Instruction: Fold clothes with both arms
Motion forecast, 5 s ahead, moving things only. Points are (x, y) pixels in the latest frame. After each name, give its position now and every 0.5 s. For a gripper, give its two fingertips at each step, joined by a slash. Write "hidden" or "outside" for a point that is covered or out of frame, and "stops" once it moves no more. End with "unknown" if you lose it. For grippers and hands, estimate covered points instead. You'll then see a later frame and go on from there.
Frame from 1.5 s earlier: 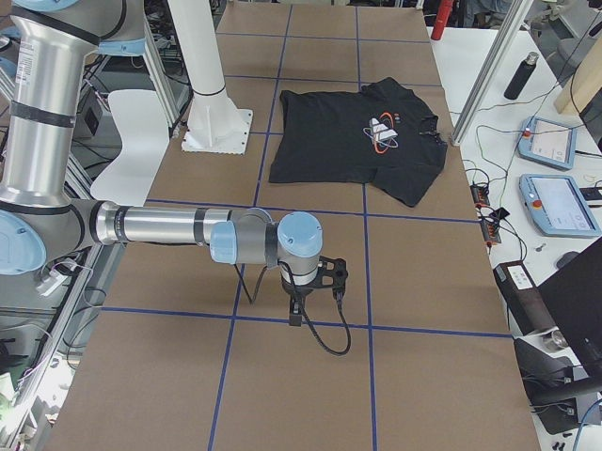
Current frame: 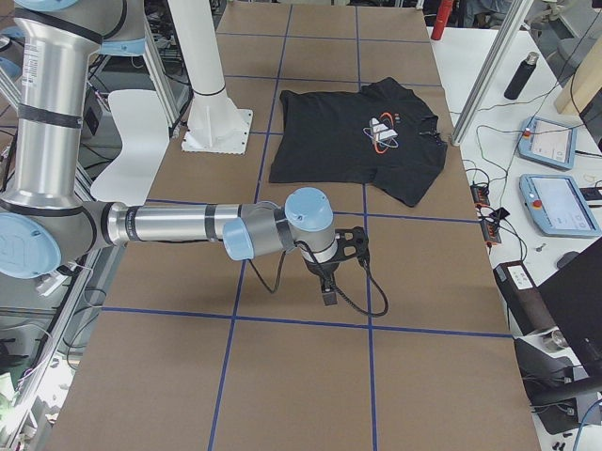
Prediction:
robot's left gripper: outside outside outside (391, 1)/(381, 9) (395, 16)/(387, 23) stops
robot's right gripper: (328, 267)/(333, 299) (361, 262)/(370, 294) (386, 241)/(398, 269) (402, 202)/(413, 227) (415, 179)/(421, 201) (416, 184)/(419, 204) (411, 192)/(413, 210) (411, 199)/(413, 211) (413, 202)/(413, 207) (418, 195)/(418, 196) (423, 167)/(423, 167)

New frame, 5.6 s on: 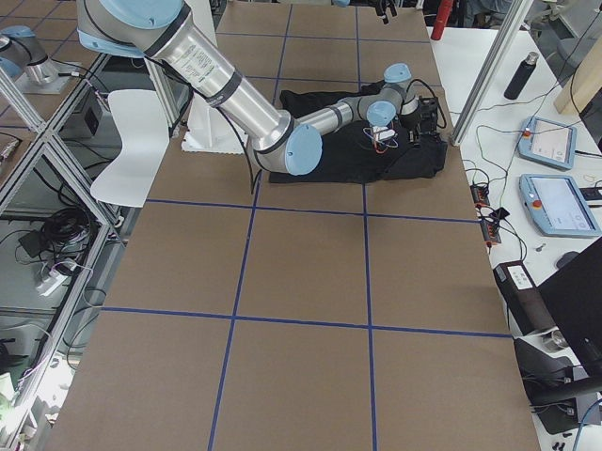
robot's left gripper: (394, 18)/(386, 25) (394, 18)/(386, 25) (394, 18)/(386, 25) (394, 18)/(386, 25) (394, 20)/(386, 27) (396, 29)/(391, 37) (397, 49)/(394, 58) (394, 66)/(391, 77) (390, 77)/(389, 83) stops
robot's right gripper: (418, 147)/(418, 147) (415, 144)/(415, 144) (410, 144)/(410, 144) (410, 144)/(409, 146) (413, 135)/(411, 148) (424, 137)/(425, 154) (411, 160)/(416, 179) (397, 180)/(405, 202) stops

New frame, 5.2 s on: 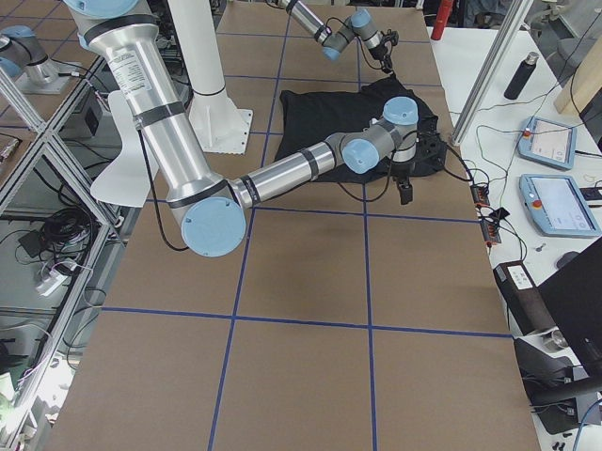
robot's left gripper: (393, 79)/(393, 79) (396, 73)/(396, 73) (401, 79)/(401, 79) (400, 97)/(400, 97) (401, 96)/(402, 98) (397, 82)/(396, 91) (374, 70)/(370, 77) (343, 68)/(337, 73) (315, 81)/(310, 86) (295, 86)/(290, 92) (284, 89)/(281, 95)
robot's right gripper: (396, 181)/(404, 203) (396, 182)/(404, 203) (396, 182)/(403, 204) (396, 183)/(403, 204) (396, 182)/(403, 204) (393, 167)/(397, 189) (364, 156)/(365, 177) (325, 156)/(324, 177) (299, 163)/(297, 184) (289, 166)/(287, 186) (286, 165)/(285, 185)

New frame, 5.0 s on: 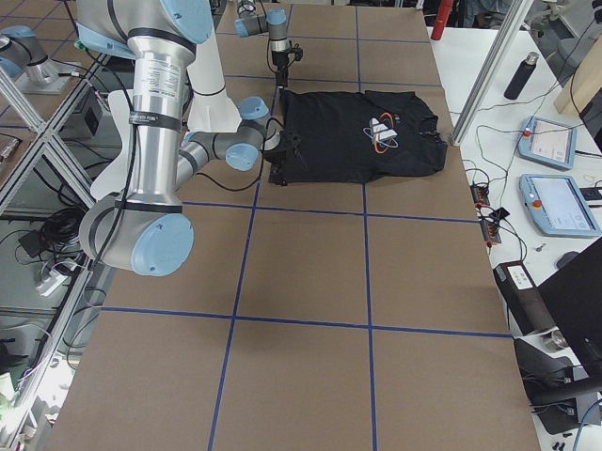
robot's right gripper: (287, 165)/(285, 185) (286, 164)/(284, 184) (285, 164)/(284, 184) (284, 164)/(282, 183) (283, 161)/(281, 180) (283, 166)/(280, 183) (277, 175)/(275, 187) (271, 175)/(268, 186) (268, 179)/(267, 183) (269, 179)/(269, 179) (272, 167)/(272, 167)

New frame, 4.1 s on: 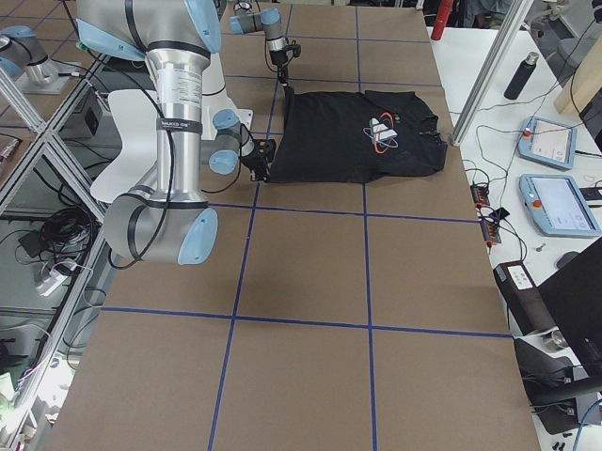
black printed T-shirt: (356, 136) (353, 134) (350, 131) (340, 130) (323, 131) (331, 135) (344, 138) (349, 136) (353, 137) (356, 139) (360, 141)
robot's left gripper: (287, 92)/(287, 92) (286, 92)/(286, 92) (281, 82)/(281, 82) (274, 66)/(274, 66) (266, 65)/(266, 65) (288, 66)/(288, 66) (330, 64)/(330, 64) (356, 62)/(356, 62) (376, 69)/(376, 69) (387, 84)/(387, 84) (388, 93)/(388, 93)
robot's right gripper: (268, 180)/(268, 182) (269, 176)/(269, 176) (273, 162)/(273, 162) (254, 140)/(254, 140) (234, 122)/(234, 122) (267, 115)/(267, 115) (307, 118)/(307, 118) (343, 120)/(343, 120) (375, 124)/(375, 124) (398, 149)/(397, 149) (399, 167)/(399, 167)

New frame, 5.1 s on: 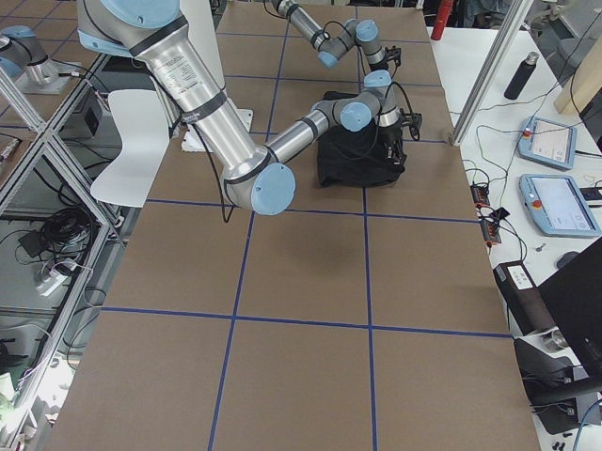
robot's left gripper: (388, 94)/(388, 94) (389, 94)/(389, 96) (391, 83)/(387, 92) (371, 74)/(365, 82) (343, 86)/(338, 92) (330, 97)/(327, 101) (326, 93)/(324, 97) stops
robot's right gripper: (399, 169)/(399, 169) (401, 175)/(400, 177) (406, 161)/(405, 174) (405, 155)/(405, 172) (404, 153)/(404, 170) (404, 153)/(404, 170) (402, 154)/(402, 171) stops

